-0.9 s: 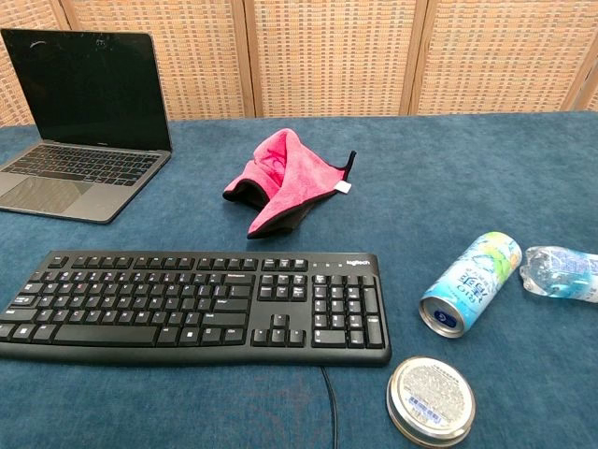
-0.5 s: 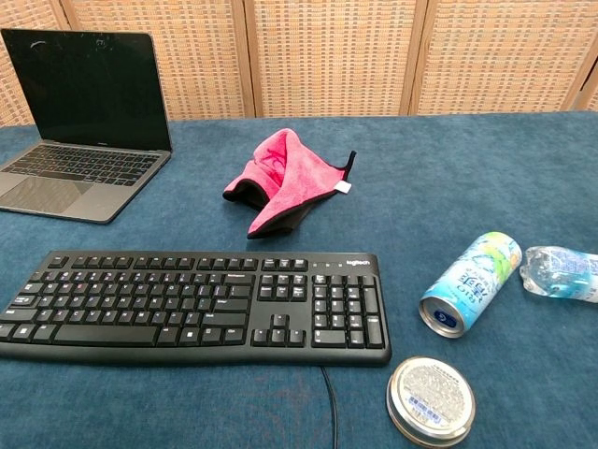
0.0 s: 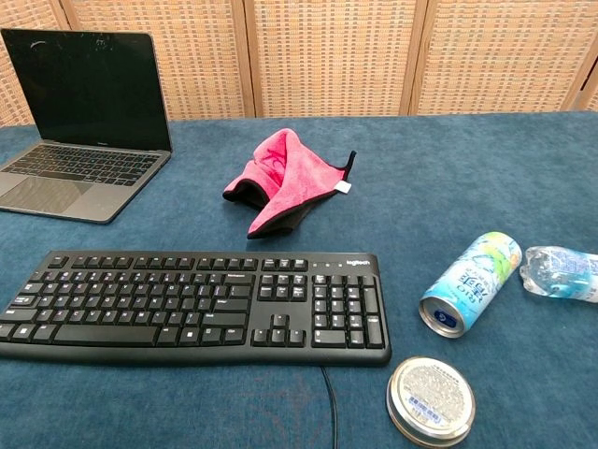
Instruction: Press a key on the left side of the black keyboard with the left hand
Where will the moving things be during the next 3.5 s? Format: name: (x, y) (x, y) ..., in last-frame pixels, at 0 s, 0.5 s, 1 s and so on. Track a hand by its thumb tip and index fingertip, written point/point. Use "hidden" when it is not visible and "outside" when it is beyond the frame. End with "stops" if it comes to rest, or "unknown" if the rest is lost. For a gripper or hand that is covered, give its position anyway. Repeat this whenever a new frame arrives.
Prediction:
left robot hand: outside outside outside (0, 290)/(41, 270) (0, 308)/(53, 292) (0, 313)/(58, 297) (0, 313)/(62, 297) (0, 308)/(64, 291)

